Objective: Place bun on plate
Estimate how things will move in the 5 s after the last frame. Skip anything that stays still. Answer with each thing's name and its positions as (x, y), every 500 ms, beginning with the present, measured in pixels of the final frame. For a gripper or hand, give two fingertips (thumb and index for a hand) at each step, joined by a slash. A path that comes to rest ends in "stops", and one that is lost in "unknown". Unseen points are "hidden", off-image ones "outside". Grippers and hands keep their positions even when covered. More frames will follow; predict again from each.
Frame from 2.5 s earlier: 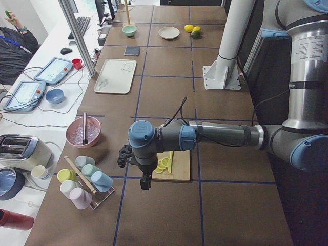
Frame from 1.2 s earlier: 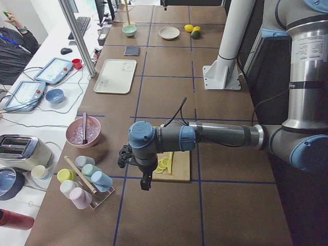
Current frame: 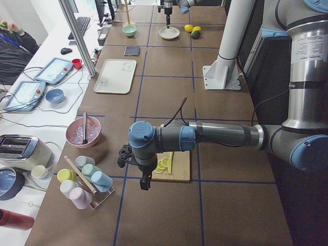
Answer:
round cream plate: (169, 33) (169, 34) (169, 34) (166, 39) (160, 47) (156, 57) (159, 70) (160, 72) (161, 74) stops
human hand: (4, 27)/(1, 23) (4, 28)/(1, 24) (4, 29)/(1, 25) (6, 30)/(3, 26) (8, 31)/(7, 26) stops
robot's right gripper: (170, 31)/(169, 28) (170, 31)/(170, 30) (170, 31)/(170, 31) (165, 32)/(165, 32) (156, 39)/(156, 39) (157, 54)/(157, 54) (162, 66)/(162, 66) (164, 70)/(165, 69) (158, 62)/(159, 58) (151, 41)/(152, 37) (158, 21)/(157, 16)

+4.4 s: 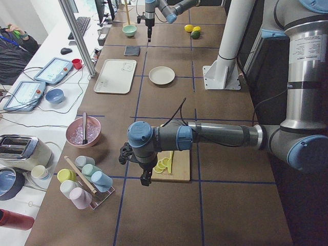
small white bun: (166, 128) hidden hidden hidden hidden (166, 128) (166, 128) (166, 128) (166, 128) (165, 119) (163, 98)
robot's left gripper: (149, 182)/(154, 164) (148, 181)/(154, 162) (141, 177)/(149, 159) (134, 168)/(142, 152) (139, 150)/(146, 136) (151, 136)/(154, 123) (160, 132)/(162, 121) (162, 135)/(164, 123) (164, 134)/(165, 127) (163, 127)/(164, 125) (158, 105)/(159, 102)
robot's right gripper: (152, 45)/(152, 41) (157, 23)/(156, 19) (164, 10)/(163, 6) (167, 5)/(166, 1) stops

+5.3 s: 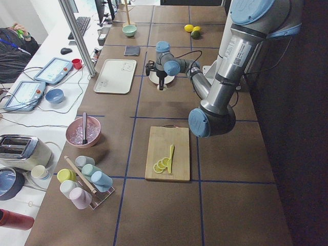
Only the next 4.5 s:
small white bun: (162, 88) (166, 73) (165, 73) (164, 76) stops
human hand: (14, 29)/(13, 25) (15, 28)/(15, 23) (14, 29)/(13, 24) (13, 30)/(11, 26) (12, 28)/(12, 23) (12, 25)/(13, 21) (11, 23)/(13, 19) (11, 25)/(11, 21) (11, 27)/(11, 23) (11, 29)/(10, 24)
robot's left gripper: (162, 90)/(162, 88) (165, 74)/(165, 72) (163, 78)/(163, 74) (163, 78)/(162, 70) (160, 81)/(161, 73) (150, 104)/(155, 94) (142, 138)/(149, 124) (151, 158)/(155, 142) (150, 173)/(155, 155) (150, 175)/(154, 157)

